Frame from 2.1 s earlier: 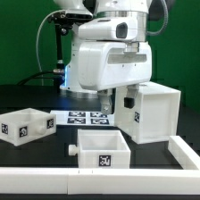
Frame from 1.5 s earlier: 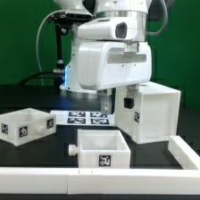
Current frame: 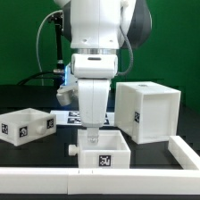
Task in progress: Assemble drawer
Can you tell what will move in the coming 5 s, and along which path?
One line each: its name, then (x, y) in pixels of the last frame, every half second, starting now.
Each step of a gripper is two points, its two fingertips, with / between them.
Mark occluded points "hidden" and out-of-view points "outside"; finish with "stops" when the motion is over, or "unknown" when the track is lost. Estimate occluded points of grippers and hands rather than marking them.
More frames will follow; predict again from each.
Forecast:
small white drawer with knob: (103, 151) (83, 151) (63, 150) (47, 150) (40, 151) stops
gripper: (92, 143)/(93, 133) (92, 140)/(92, 136) (76, 137)/(76, 137) (41, 137)/(42, 136) (43, 138)/(47, 135) (50, 122)/(64, 118) (76, 110)/(93, 109) (106, 109)/(130, 107) (126, 105)/(152, 102) (137, 106)/(165, 103) (131, 108)/(160, 107)

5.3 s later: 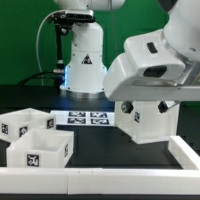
large white drawer housing: (147, 112) (147, 112) (147, 112) (147, 112) (147, 112) (144, 110) (153, 103) (152, 102) (142, 115) (142, 119) (162, 129)
gripper: (130, 111)/(159, 110) (132, 103)/(160, 103) (132, 110)/(160, 110) (124, 113)/(151, 113) (131, 114)/(144, 114) (137, 113)/(139, 113) (140, 83)/(142, 83) (140, 79)/(142, 79) (117, 82)/(119, 82) (117, 86)/(118, 86) (132, 97)/(134, 97)

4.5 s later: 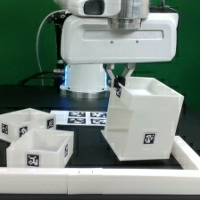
small white drawer with knob: (40, 151) (40, 151) (40, 151) (40, 151) (40, 151) (40, 151) (40, 151) (40, 151) (38, 149) (48, 149) (48, 149)
large white drawer housing: (142, 119) (162, 129) (165, 134) (165, 135) stops
gripper: (117, 86)/(118, 86) (132, 97)/(134, 97) (132, 104)/(134, 104) (133, 106)/(135, 105) (123, 104)/(141, 104) (78, 89)/(112, 83) (56, 105)/(78, 95) (37, 129)/(53, 116) (20, 136)/(33, 125) (28, 137)/(42, 126) (35, 137)/(43, 127)

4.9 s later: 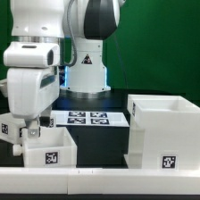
small white drawer with knob: (48, 149) (48, 149) (46, 149) (43, 150) (40, 150) (62, 148) (76, 148) (75, 149) (80, 149) (95, 149) (106, 151)
gripper: (34, 136)/(43, 126) (35, 138)/(42, 128) (33, 145)/(40, 133) (31, 151)/(39, 139) (34, 146)/(36, 144) (54, 140)/(55, 140) (74, 140)/(74, 139) (74, 140)/(75, 139) (73, 139)/(73, 138) (96, 140)/(96, 139) (94, 141)/(94, 140)

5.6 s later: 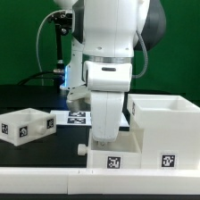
small white drawer with knob: (114, 153) (119, 154) (121, 155) (121, 155) (121, 155) (121, 155) (125, 155) (135, 155) (141, 155) stops
gripper: (102, 145)/(102, 144) (106, 148)/(106, 147) (108, 148)/(108, 148) (108, 149)/(108, 147) (103, 132)/(102, 121) (65, 150)/(68, 136) (75, 158)/(78, 144) (98, 158)/(100, 144) (107, 159)/(112, 145) (86, 157)/(91, 143) (81, 157)/(83, 146)

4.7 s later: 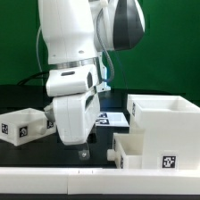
small white drawer with knob: (142, 155) (142, 155) (148, 155) (155, 155) stops
gripper: (85, 157)/(91, 144) (92, 156)/(92, 145) (121, 154)/(123, 144) (108, 154)/(113, 144) (81, 145)/(93, 137) (82, 147)/(94, 139) (66, 119)/(84, 114) (67, 114)/(86, 110) (7, 111)/(30, 108) (4, 119)/(27, 114) (3, 126)/(27, 120)

